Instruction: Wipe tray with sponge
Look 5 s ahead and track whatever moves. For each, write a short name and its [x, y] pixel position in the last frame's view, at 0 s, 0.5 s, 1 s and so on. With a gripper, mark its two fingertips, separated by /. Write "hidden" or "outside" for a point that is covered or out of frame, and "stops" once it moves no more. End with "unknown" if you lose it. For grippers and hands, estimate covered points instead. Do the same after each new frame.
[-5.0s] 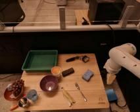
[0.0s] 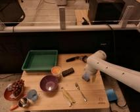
blue sponge: [88, 75] [88, 75] [87, 74] [87, 74] [86, 73] [86, 73] [85, 73] [85, 72] [85, 72] [84, 71] [84, 71]
robot's right gripper: [91, 81]/[83, 69] [91, 81]/[83, 70] [92, 82]/[83, 70] [92, 82]/[83, 71] [92, 83]/[83, 71] [91, 82]/[83, 72] [91, 83]/[83, 72] [89, 81]/[84, 73] [86, 78]/[86, 77] [85, 75]/[85, 74] [83, 72]/[82, 71]

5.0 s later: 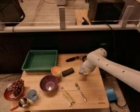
robot's right gripper: [83, 72]/[82, 71] [79, 70]/[79, 69] [75, 68]/[74, 67] [70, 67]/[70, 66] [67, 66]/[66, 65] [65, 65]/[64, 64] [63, 64]/[62, 63] [61, 63]/[60, 63] [60, 63]/[59, 62] [60, 62]/[59, 61] [60, 61]/[59, 61]

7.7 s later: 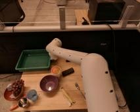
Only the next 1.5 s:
robot's right gripper: [54, 58]/[53, 58] [60, 56]/[59, 56] [57, 55]/[56, 54] [45, 54]/[44, 53]

